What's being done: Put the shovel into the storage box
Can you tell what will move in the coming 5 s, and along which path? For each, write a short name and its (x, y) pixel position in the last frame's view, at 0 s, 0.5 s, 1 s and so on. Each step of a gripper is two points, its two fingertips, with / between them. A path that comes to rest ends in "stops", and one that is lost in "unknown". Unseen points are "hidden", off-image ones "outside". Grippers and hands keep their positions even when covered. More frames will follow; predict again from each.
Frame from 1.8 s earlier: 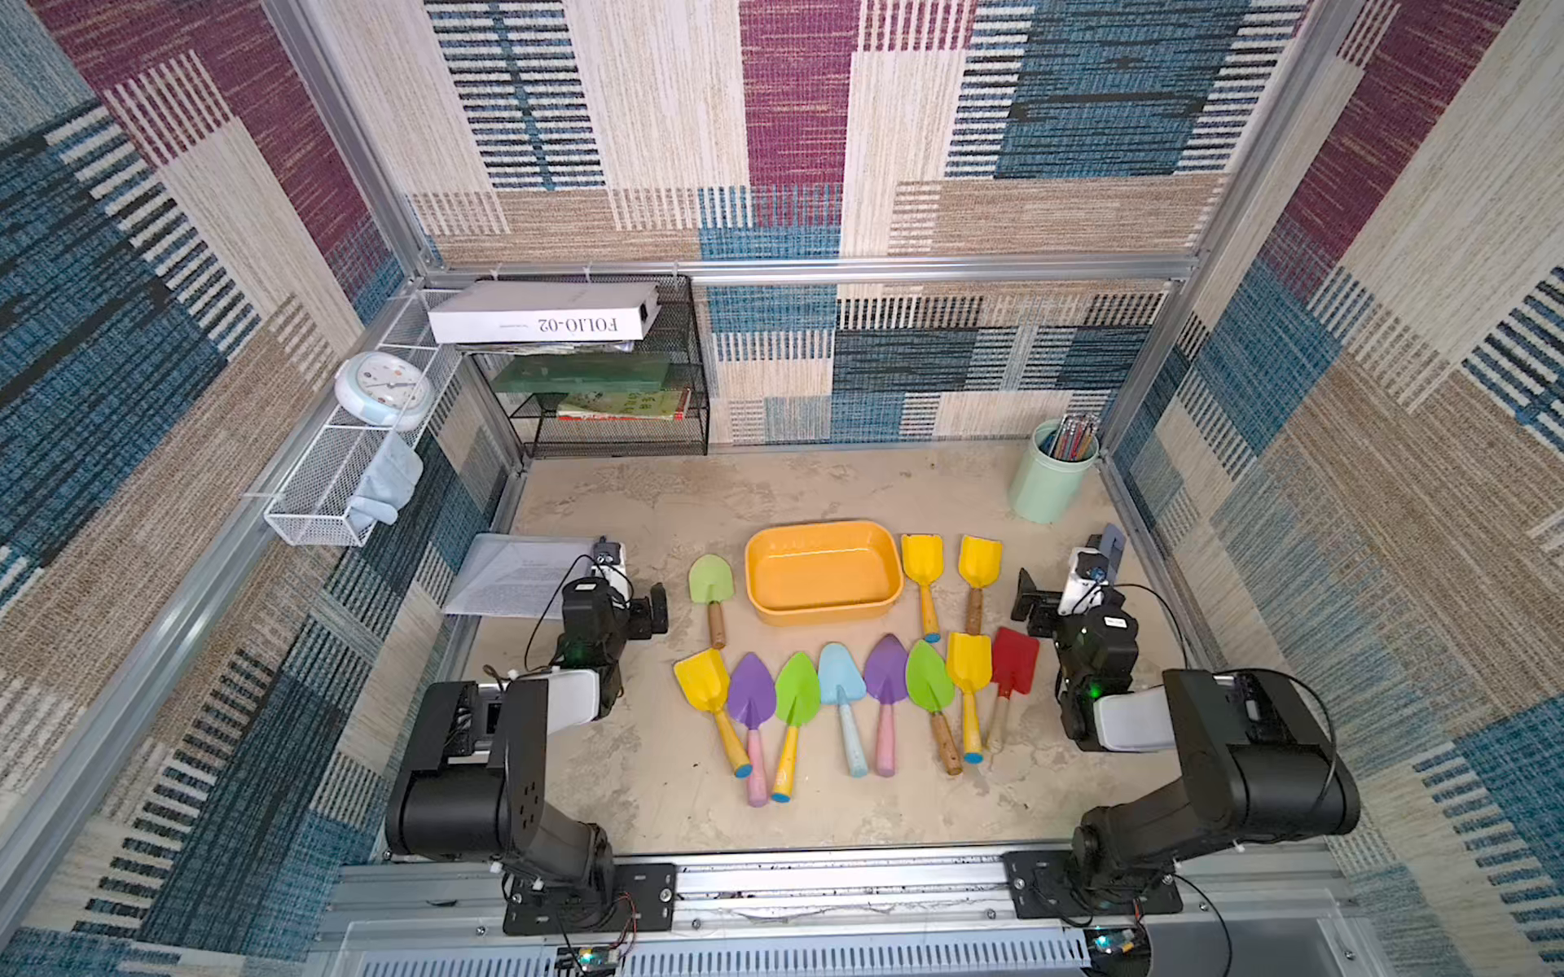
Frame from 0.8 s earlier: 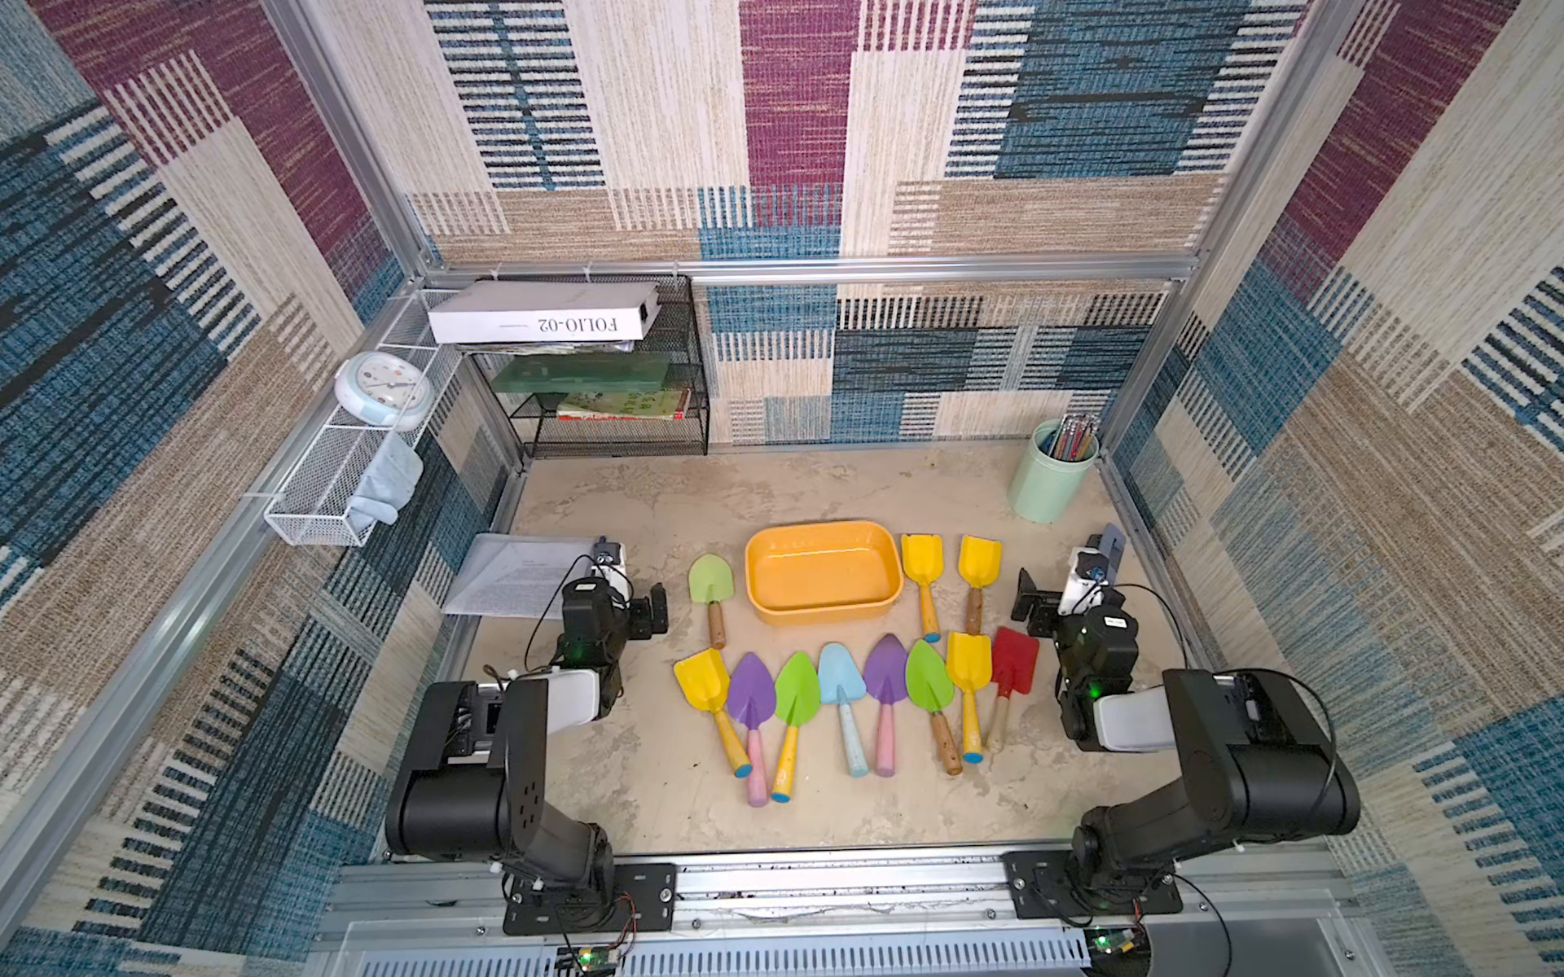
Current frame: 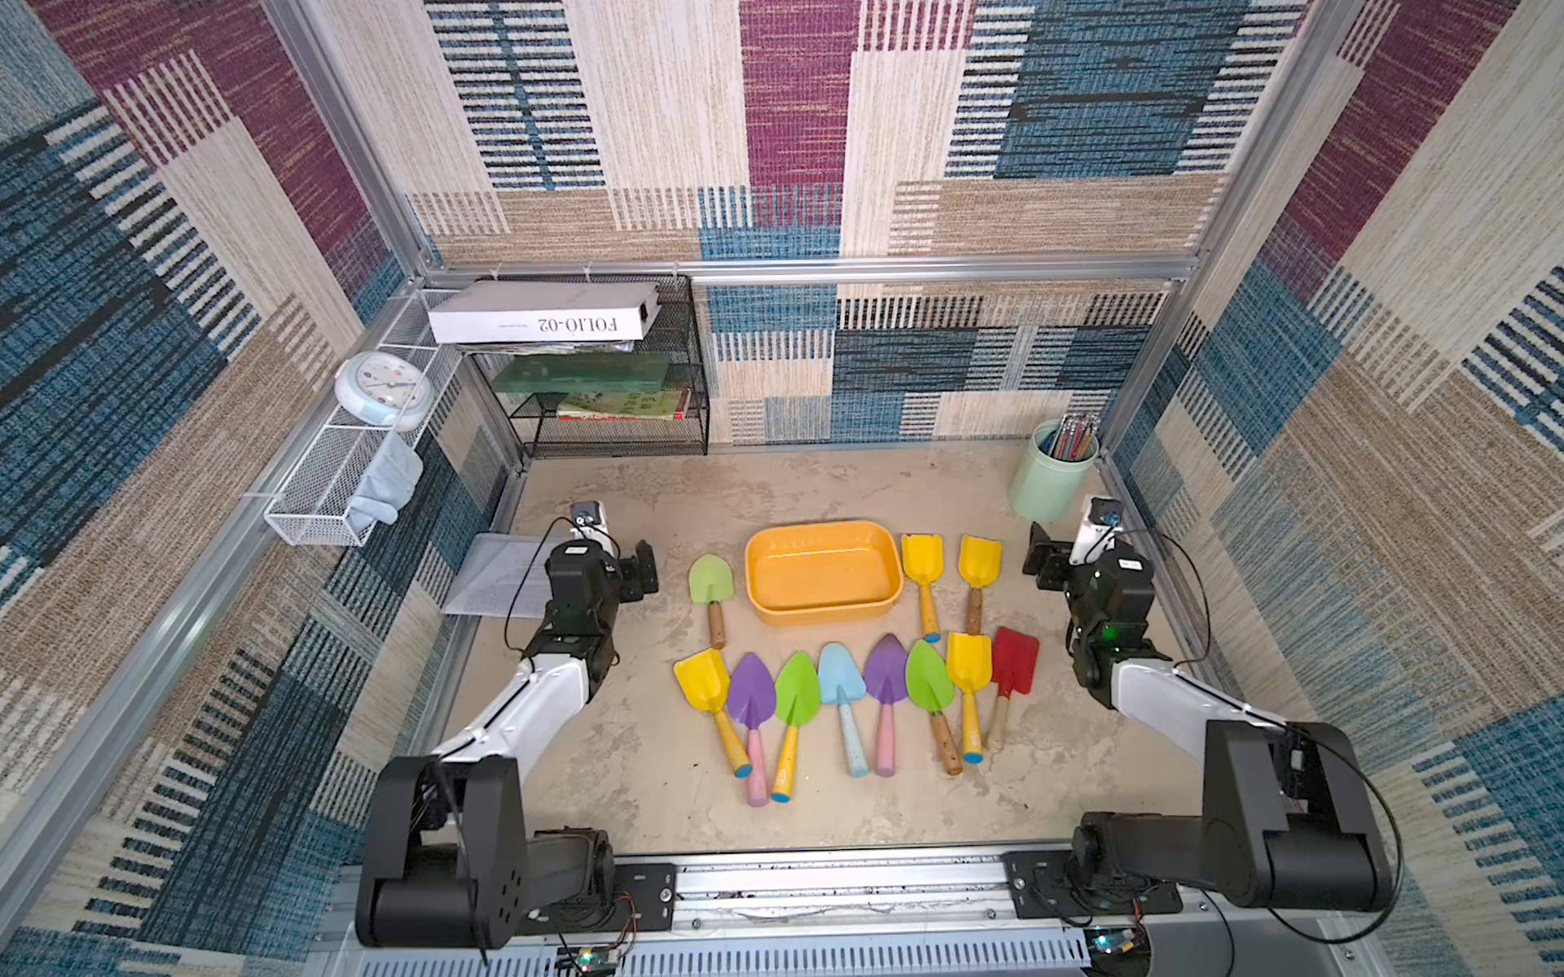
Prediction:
yellow shovel with wooden handle: (977, 579) (977, 579) (977, 579) (977, 579) (977, 579) (977, 579) (976, 558) (941, 520) (882, 507) (865, 511) (863, 518)
robot's left gripper: (580, 552)/(643, 544) (641, 531)/(711, 529) (649, 571)/(720, 572) (669, 574)/(739, 578) (681, 575)/(751, 581) (687, 576)/(757, 584) (690, 574)/(761, 583) (740, 554)/(807, 558) (804, 538)/(862, 533) (813, 526)/(862, 517) (830, 518)/(857, 512)
robot's right gripper: (1038, 524)/(1095, 531) (1028, 521)/(1085, 537) (986, 566)/(1026, 576) (957, 591)/(995, 600) (961, 609)/(988, 615) (965, 609)/(978, 612) (969, 596)/(982, 599) (946, 575)/(958, 569) (893, 559)/(905, 552) (880, 568)/(892, 561) (879, 574)/(891, 566)

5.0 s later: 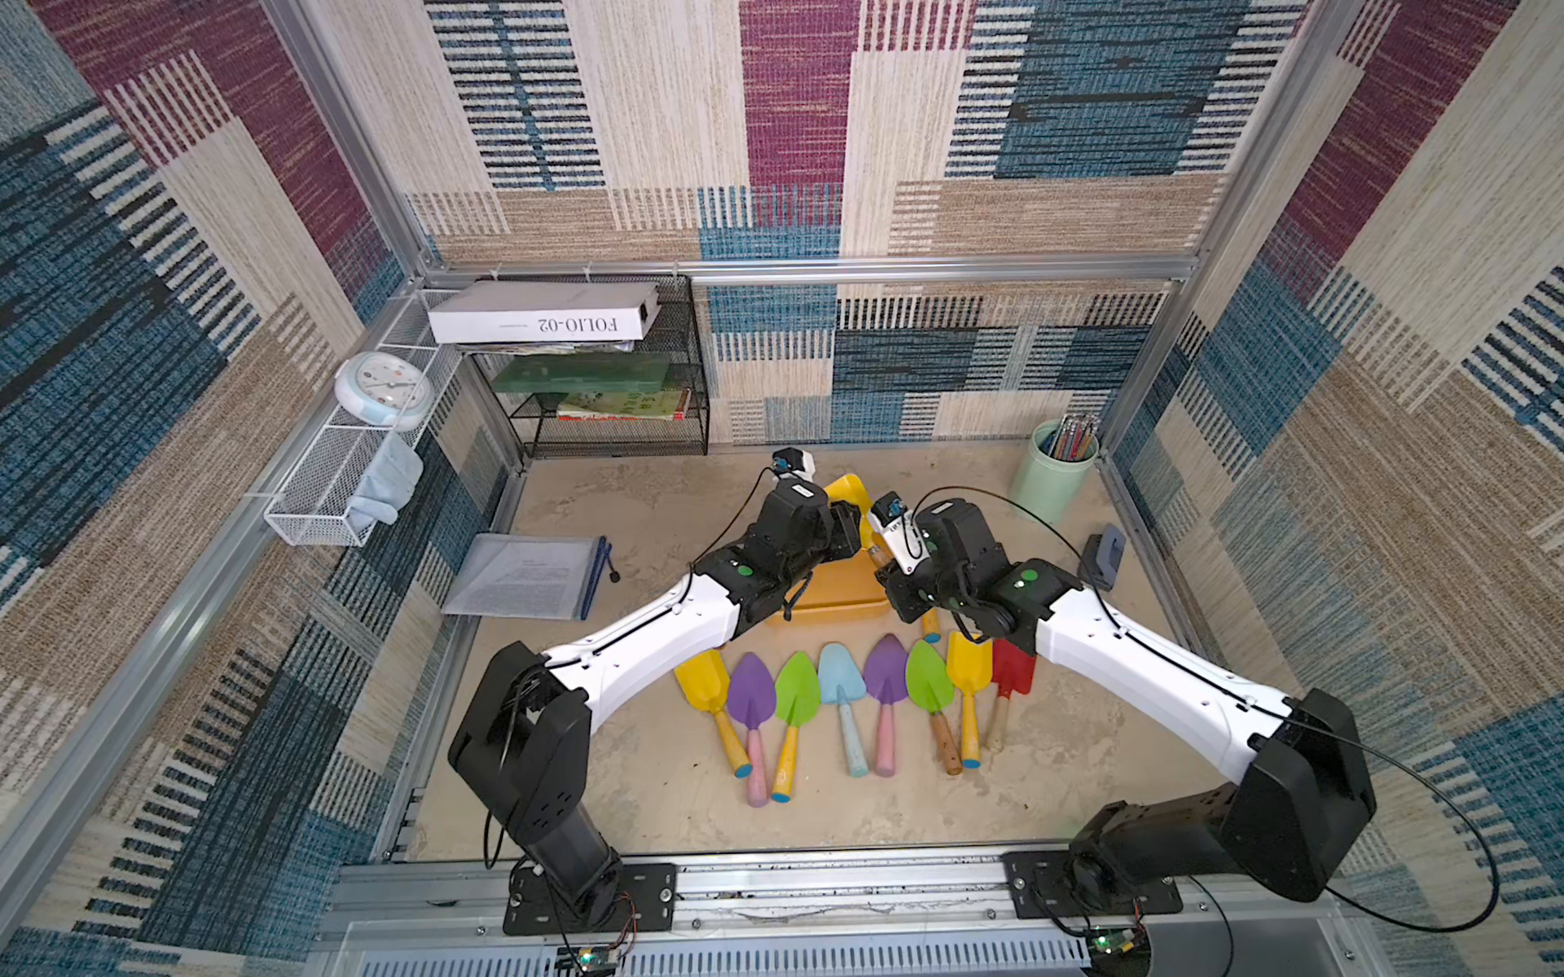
yellow shovel with wooden handle: (863, 518) (867, 516) (836, 531) (815, 541) (814, 551) (817, 562) (819, 572) stops
robot's left gripper: (829, 518)/(858, 511) (849, 514)/(852, 513) (819, 531)/(822, 530) (785, 546)/(787, 544) (789, 550)/(791, 547) (788, 561)/(789, 558) (790, 569)/(792, 564) (785, 585)/(800, 549) (790, 565)/(807, 527) (754, 559)/(779, 520) (761, 609)/(785, 571)
robot's right gripper: (879, 574)/(890, 566) (882, 573)/(893, 565) (870, 567)/(919, 539) (889, 570)/(947, 537) (888, 581)/(942, 546) (889, 581)/(941, 547) (889, 580)/(940, 546) (889, 580)/(940, 546) (889, 578)/(940, 544) (884, 550)/(928, 512) (861, 519)/(877, 472)

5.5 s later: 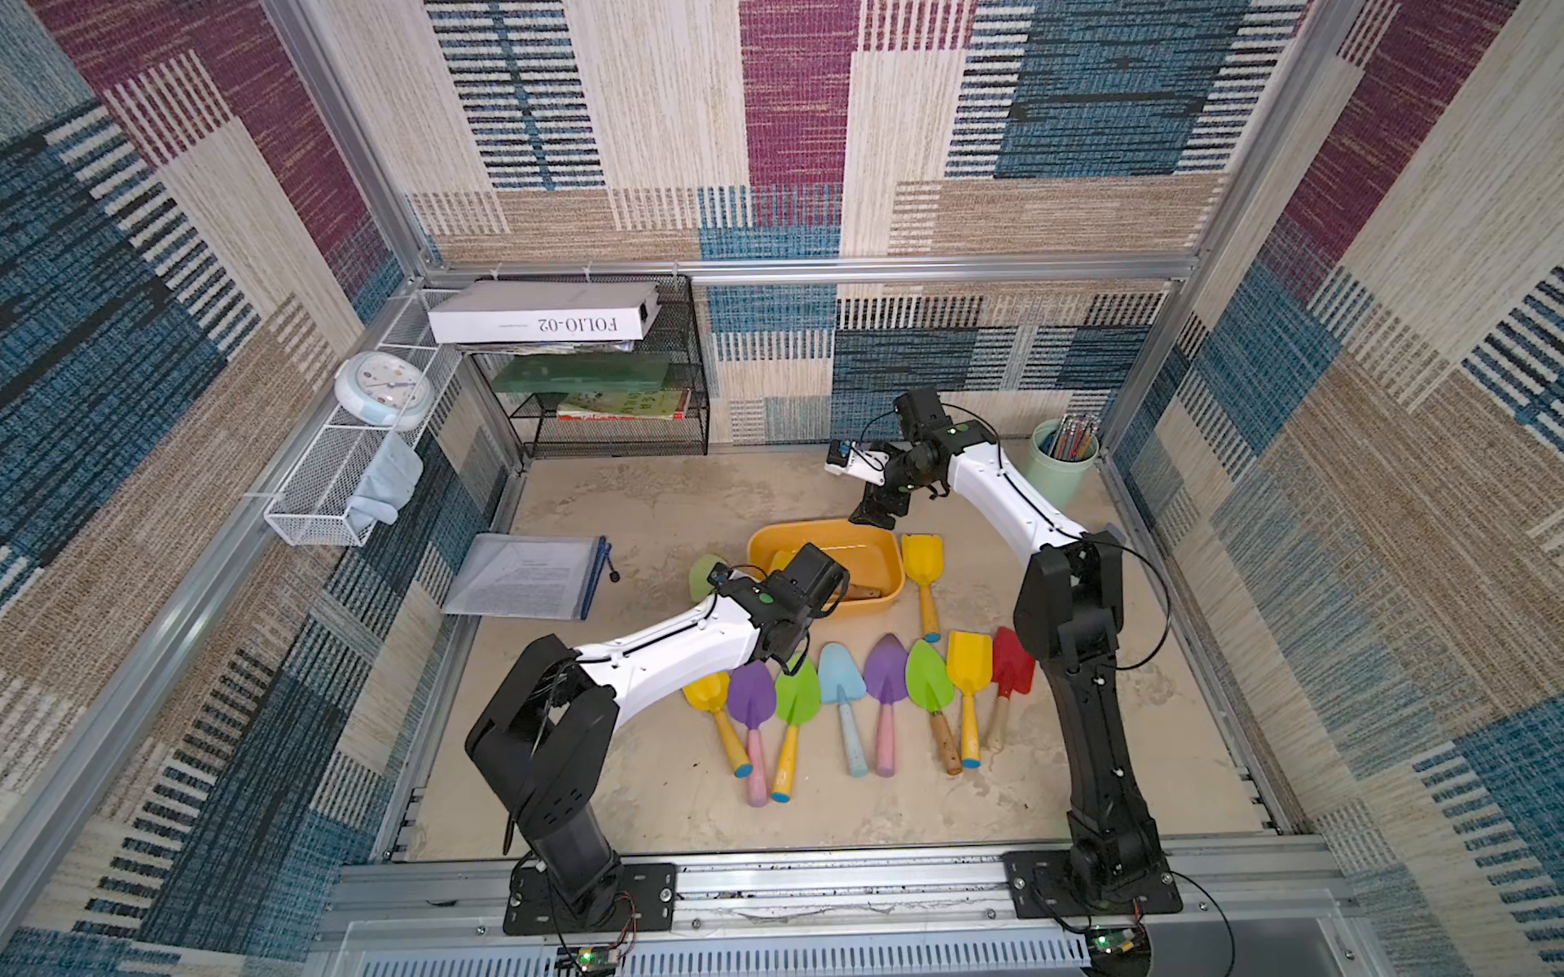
robot's left gripper: (780, 629)/(801, 595) (790, 635)/(811, 601) (787, 635)/(808, 602) (778, 625)/(799, 593) (776, 598)/(797, 573) (769, 565)/(792, 547) (765, 545)/(793, 530) (776, 528)/(807, 514) (780, 524)/(811, 510) (786, 528)/(817, 515) (782, 528)/(829, 510)
robot's right gripper: (851, 520)/(860, 474) (848, 535)/(855, 493) (847, 535)/(852, 503) (849, 539)/(853, 518) (851, 537)/(853, 529) (854, 532)/(855, 531) (856, 544)/(858, 543) (866, 553)/(868, 553) (869, 554)/(871, 553) (872, 561)/(875, 560) (860, 558)/(877, 556)

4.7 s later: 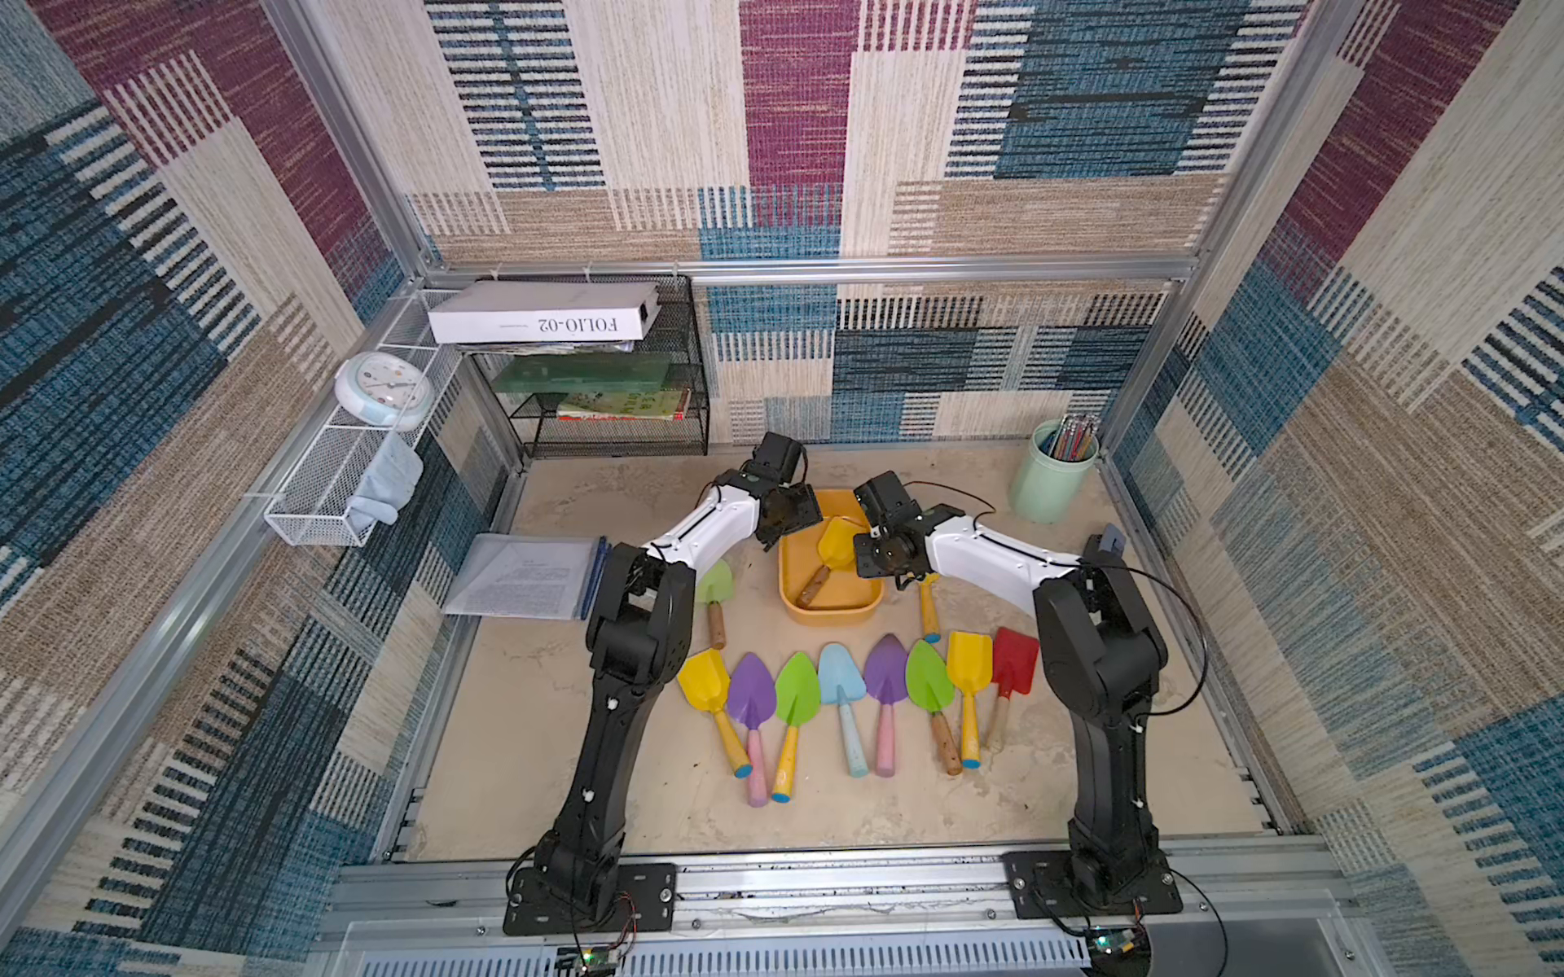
yellow shovel with blue-tipped handle: (924, 579) (924, 579) (924, 579) (924, 579) (924, 579) (924, 579) (935, 557) (920, 547) (896, 540) (885, 537) (879, 531)
robot's left gripper: (787, 526)/(819, 513) (782, 520)/(831, 502) (775, 495)/(827, 479) (747, 517)/(803, 505) (723, 575)/(782, 569) (715, 588)/(775, 582) (739, 583)/(798, 580) (812, 550)/(866, 547) (848, 538)/(885, 531) (870, 531)/(874, 530) (866, 528)/(868, 527)
robot's right gripper: (870, 560)/(877, 559) (855, 551)/(878, 549) (855, 532)/(890, 527) (907, 569)/(943, 567) (913, 607)/(943, 606) (914, 609)/(928, 608) (924, 594)/(937, 594) (921, 589)/(934, 586) (902, 587)/(914, 582) (892, 585)/(905, 581) (882, 589)/(907, 580)

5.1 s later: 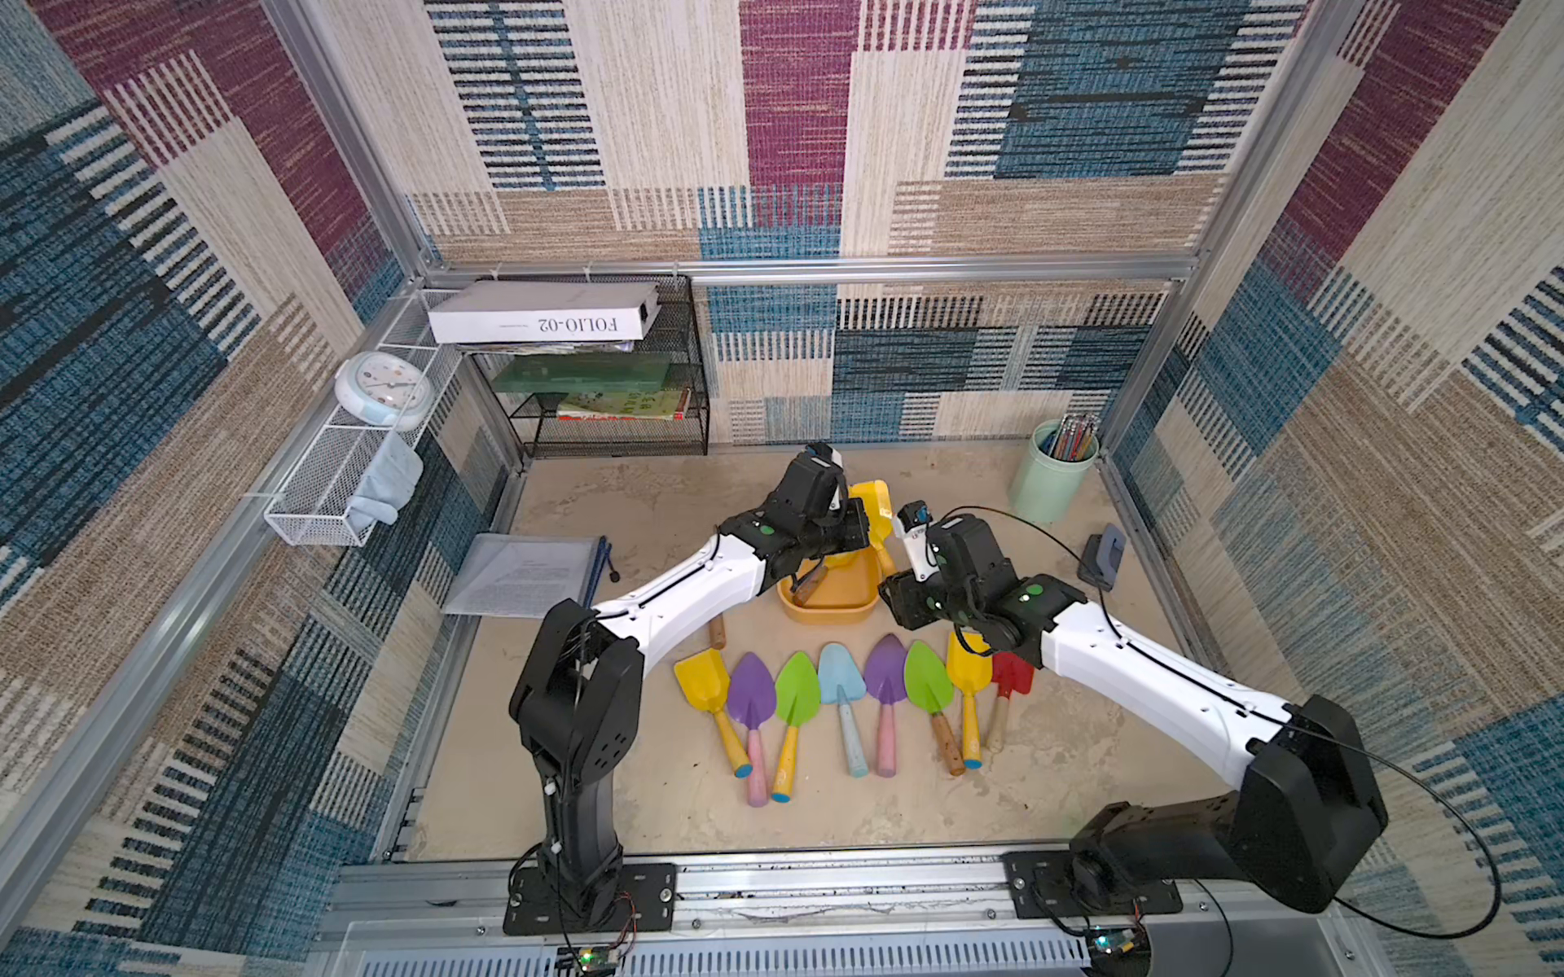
yellow shovel with blue-tipped handle: (877, 530) (826, 498) (831, 524) (836, 544) (837, 551) stops
robot's left gripper: (862, 522)/(865, 521) (812, 485)/(814, 484) (824, 501)/(826, 500) (828, 528)/(831, 528) (831, 537)/(833, 537) (834, 540)/(836, 540) (819, 546)/(837, 547) (808, 522)/(838, 524) (754, 547)/(795, 547) (699, 626)/(741, 624) (695, 633)/(734, 627)

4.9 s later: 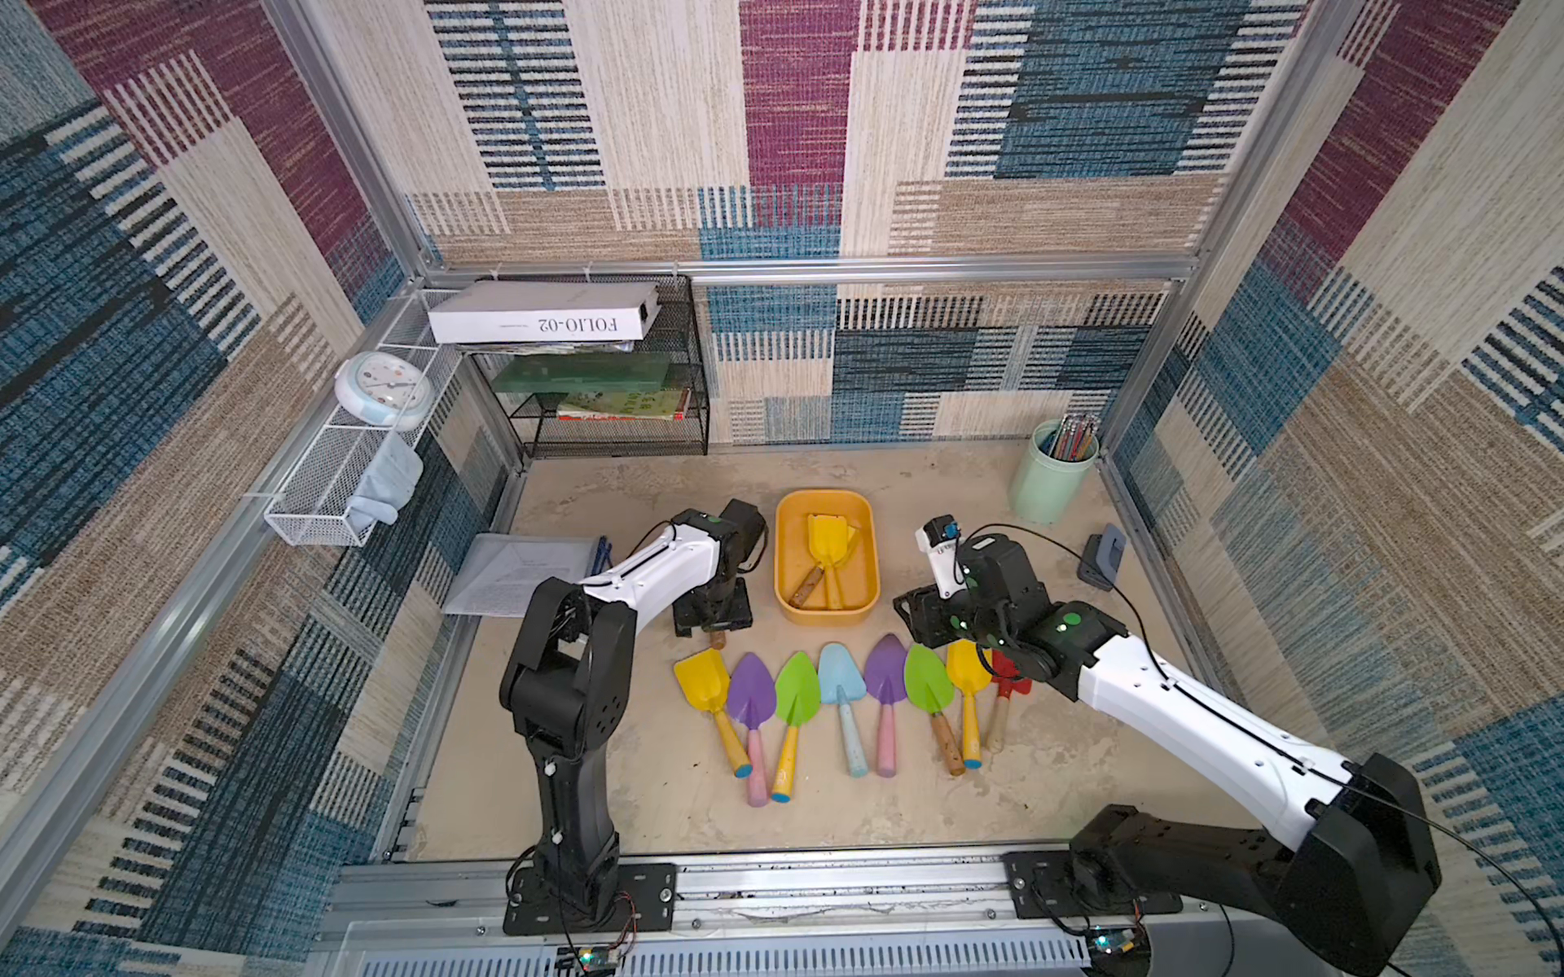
light green shovel with wooden handle: (711, 594) (715, 594) (716, 589) (748, 576) (779, 572) (794, 573) (795, 570) (796, 555) (807, 529) (810, 535) (806, 547)
robot's left gripper: (692, 634)/(732, 628) (710, 629)/(733, 625) (711, 621)/(723, 618) (741, 608)/(756, 607) (769, 614)/(784, 614) (784, 614)/(799, 614) (788, 616)/(803, 616) (777, 607)/(816, 605) (756, 604)/(802, 605) (743, 607)/(791, 609) (742, 607)/(790, 610)
robot's right gripper: (896, 603)/(926, 593) (897, 605)/(927, 595) (896, 606)/(926, 596) (856, 570)/(885, 560) (821, 557)/(847, 551) (805, 559)/(827, 556) (807, 555)/(808, 555) (803, 545)/(804, 545) (823, 514)/(824, 514) (822, 521)/(823, 521) (816, 533)/(816, 533)

